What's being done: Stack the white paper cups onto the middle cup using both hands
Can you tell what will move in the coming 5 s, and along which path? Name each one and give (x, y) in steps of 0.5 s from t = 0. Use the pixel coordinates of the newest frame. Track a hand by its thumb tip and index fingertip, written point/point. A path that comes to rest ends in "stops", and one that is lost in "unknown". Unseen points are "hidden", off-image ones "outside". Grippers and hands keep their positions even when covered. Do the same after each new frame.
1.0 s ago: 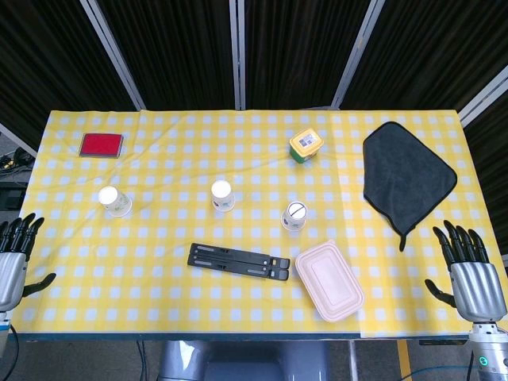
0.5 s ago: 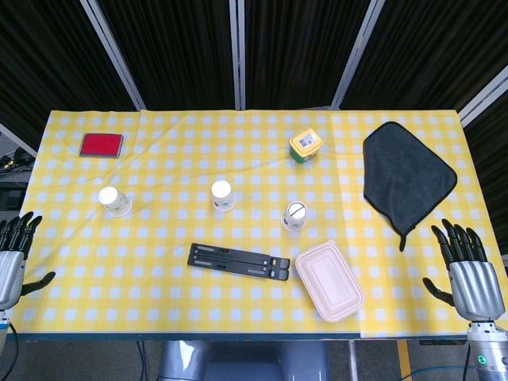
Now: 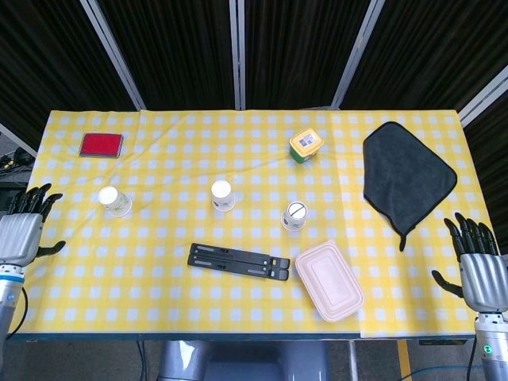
white paper cup: (115, 202) (115, 202) (117, 201) (134, 194) (173, 180) (205, 180) (220, 187) (221, 193) stops
left robot hand: (64, 243)/(62, 195) (81, 214)/(84, 179) (102, 207)/(106, 179) (126, 199)/(132, 177) (162, 186)/(171, 162) (194, 185)/(205, 162) (207, 192)/(218, 166) (185, 207)/(194, 160) (119, 235)/(117, 185) (101, 240)/(94, 189) (102, 241)/(95, 189)
right robot hand: (433, 271)/(444, 219) (438, 268)/(452, 217) (441, 268)/(456, 216) (444, 267)/(461, 215) (449, 264)/(469, 212) (456, 264)/(480, 211) (459, 264)/(484, 211) (457, 261)/(481, 210) (441, 248)/(460, 198) (348, 219)/(345, 183) (312, 221)/(306, 188)

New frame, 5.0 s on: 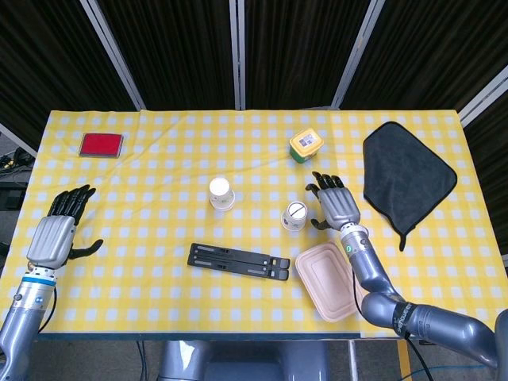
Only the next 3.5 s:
white paper cup with black line: (294, 216) (294, 216) (289, 214) (264, 204) (233, 192) (221, 187) (221, 191) (221, 192)
right robot hand: (312, 221)/(306, 188) (304, 221)/(299, 193) (296, 219)/(289, 196) (272, 211)/(264, 187) (241, 199)/(233, 175) (229, 195)/(219, 169) (231, 201)/(220, 165) (252, 201)/(242, 158)

